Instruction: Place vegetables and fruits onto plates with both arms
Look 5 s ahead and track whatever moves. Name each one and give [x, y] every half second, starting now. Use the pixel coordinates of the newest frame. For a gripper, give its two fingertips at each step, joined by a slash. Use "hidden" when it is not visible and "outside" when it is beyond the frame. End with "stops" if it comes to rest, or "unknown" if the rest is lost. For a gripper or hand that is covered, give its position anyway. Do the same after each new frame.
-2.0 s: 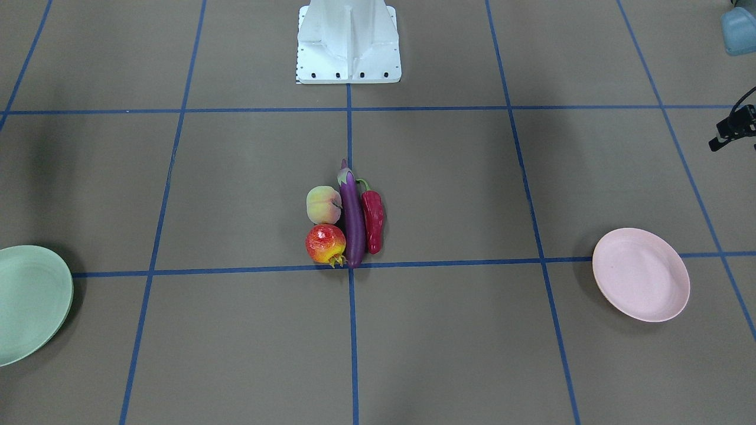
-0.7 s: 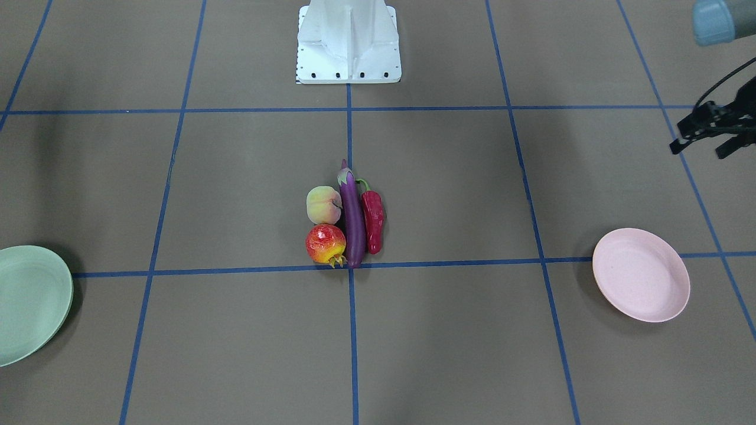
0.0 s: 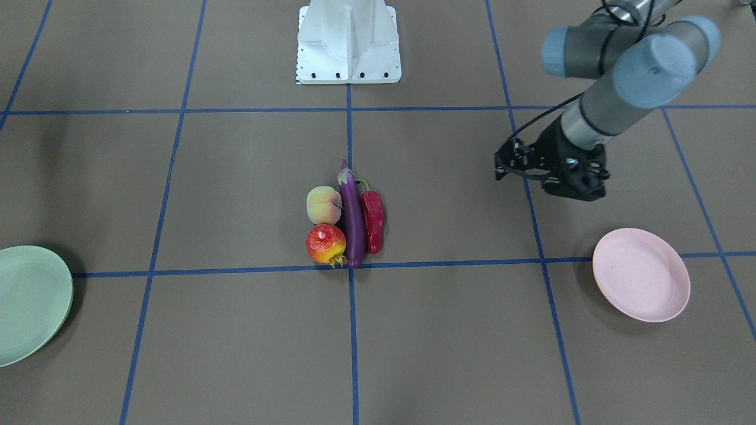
red chili pepper: [373, 218] [373, 218] [373, 218] [373, 218] [373, 218] [373, 218] [373, 218] [391, 225] [410, 231] [553, 260] [631, 272]
robot's left gripper: [527, 188]/[486, 180] [446, 199]/[405, 193] [411, 207]/[371, 202] [402, 213]/[365, 210] [397, 217]/[364, 213] [394, 218]/[363, 214] [386, 220]/[360, 216] [379, 219]/[367, 218] [415, 229]/[402, 229] [560, 259]/[550, 263] [660, 271]/[649, 275]
robot's right gripper: outside outside outside outside outside outside outside outside outside [5, 149]/outside [45, 149]/[0, 166]

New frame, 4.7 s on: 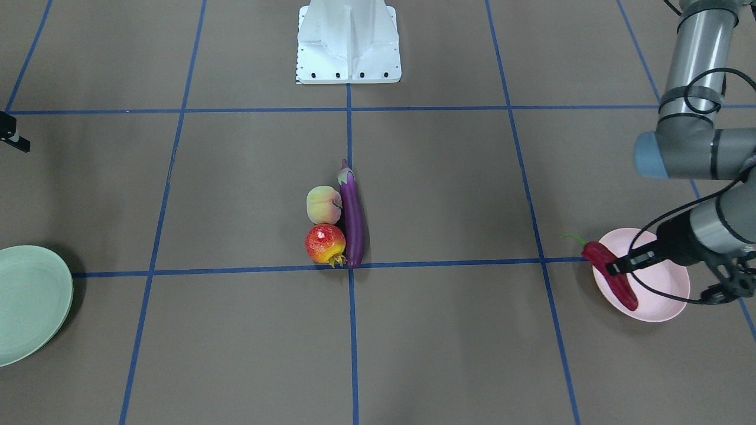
red chili pepper: [611, 272] [644, 272] stops
pale peach: [324, 204] [324, 204] [324, 204] [324, 204] [324, 204] [324, 204] [324, 204] [322, 205] [315, 209] [309, 212] [256, 227]
red pomegranate: [326, 244] [326, 244] [326, 244] [326, 244] [326, 244] [326, 244] [326, 244] [325, 246] [322, 251] [319, 256] [318, 273]
robot's left gripper: [614, 268]/[604, 272] [671, 268]/[651, 274] [680, 263]/[647, 274] [636, 255]/[603, 267] [583, 241]/[550, 251] [569, 237]/[536, 247] [562, 236]/[529, 245] [562, 235]/[529, 245] [555, 235]/[523, 245] [493, 233]/[458, 243] [413, 215]/[377, 222]
robot's right gripper: [17, 149]/outside [73, 152]/[29, 168] [158, 150]/[114, 161] [263, 145]/[220, 150] [316, 157]/[275, 157] [334, 185]/[295, 182] [338, 199]/[299, 194] [342, 201]/[305, 196] [339, 202]/[309, 198] [326, 207]/[296, 203] [270, 222]/[240, 215]

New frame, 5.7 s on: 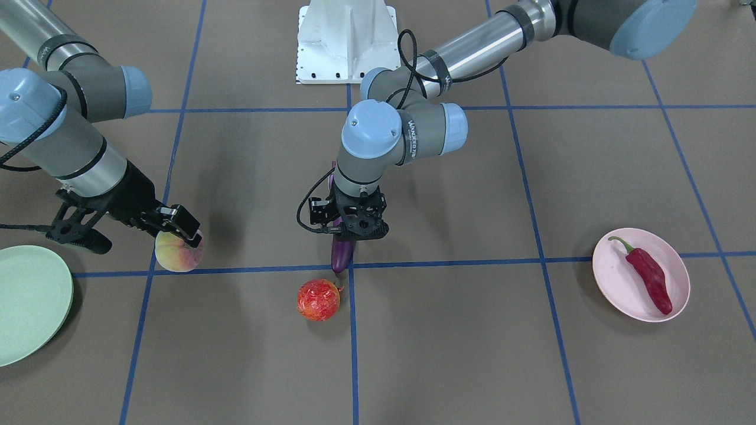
purple eggplant: [341, 221] [376, 234] [411, 247] [446, 261] [512, 263] [578, 264] [623, 265] stops
pale peach: [178, 249] [125, 267] [71, 285] [17, 303] [13, 300] [9, 297] stops
robot's left gripper: [354, 227]/[319, 229] [350, 224]/[318, 223] [346, 231]/[329, 231] [444, 259]/[427, 262] [580, 278]/[565, 287] [626, 272]/[614, 283] [620, 258]/[607, 271] [630, 250]/[600, 277] stops
robot's right gripper: [194, 244]/[161, 238] [174, 250]/[141, 244] [107, 284]/[71, 279] [29, 300]/outside [3, 300]/outside [13, 297]/outside [44, 296]/outside [125, 291]/[79, 285] [244, 289]/[199, 280] [307, 296]/[272, 275] [322, 295]/[292, 271]

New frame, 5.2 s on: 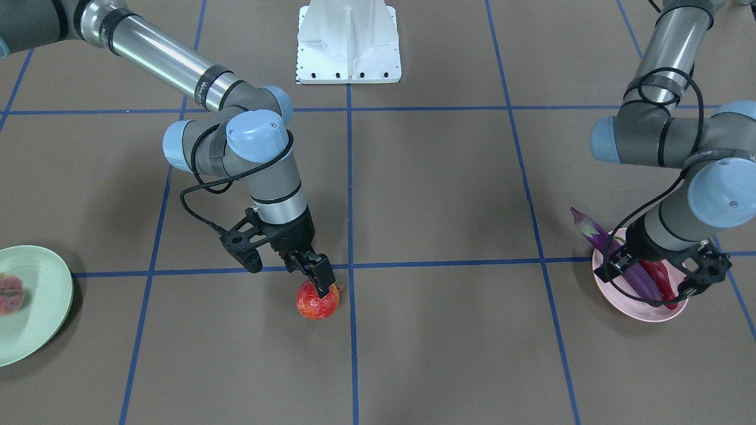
red pomegranate: [318, 299] [318, 299] [318, 299] [318, 300] [318, 301] [227, 305] [135, 309] [65, 309] [51, 300] [40, 291] [41, 283]
robot's left gripper: [628, 249]/[598, 275] [628, 249]/[598, 275] [629, 249]/[598, 275] [629, 249]/[599, 275] [629, 249]/[598, 275] [626, 249]/[595, 274] [625, 249]/[594, 274] [622, 248]/[592, 274] [619, 246]/[589, 273] [618, 246]/[588, 272] [622, 235]/[590, 258]
robot's right gripper: [323, 296]/[293, 272] [326, 305]/[296, 281] [325, 310]/[296, 286] [329, 313]/[302, 291] [319, 315]/[293, 295] [207, 337]/[178, 318] [79, 330]/[51, 312] [34, 303]/[8, 284] [24, 294]/outside [30, 295]/outside [13, 284]/outside

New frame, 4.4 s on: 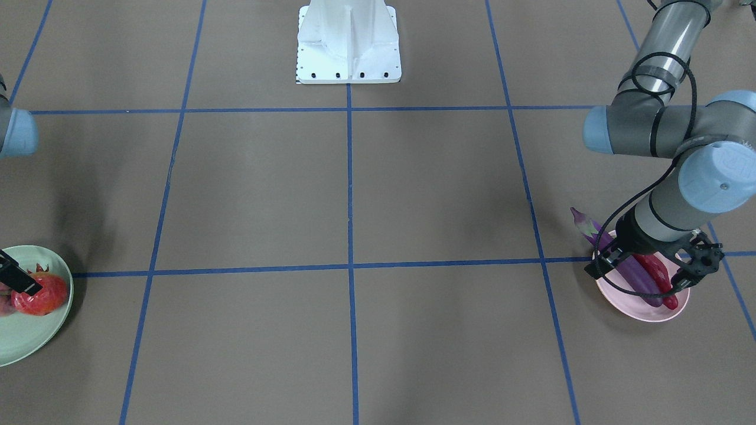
robot's left gripper: [618, 246]/[589, 273] [618, 242]/[588, 266] [643, 216]/[605, 229] [708, 196]/[666, 200] outside/[735, 159] outside/[752, 146] outside outside outside stops
robot's right gripper: [27, 295]/outside [22, 289]/outside outside outside outside outside outside outside stops

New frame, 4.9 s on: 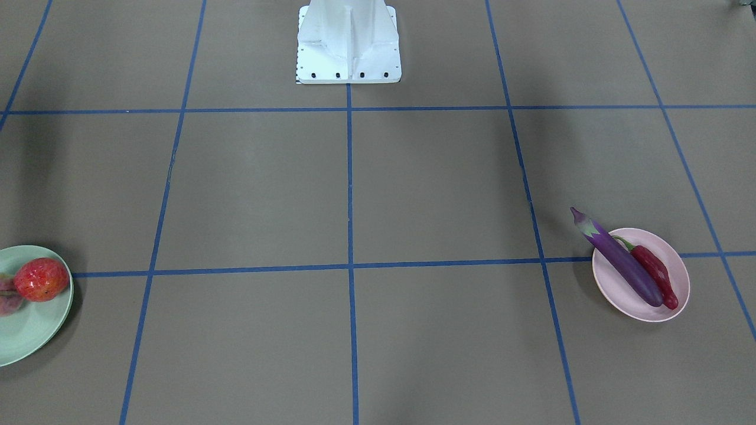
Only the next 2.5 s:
robot's left gripper: outside outside/[755, 139] outside outside stops

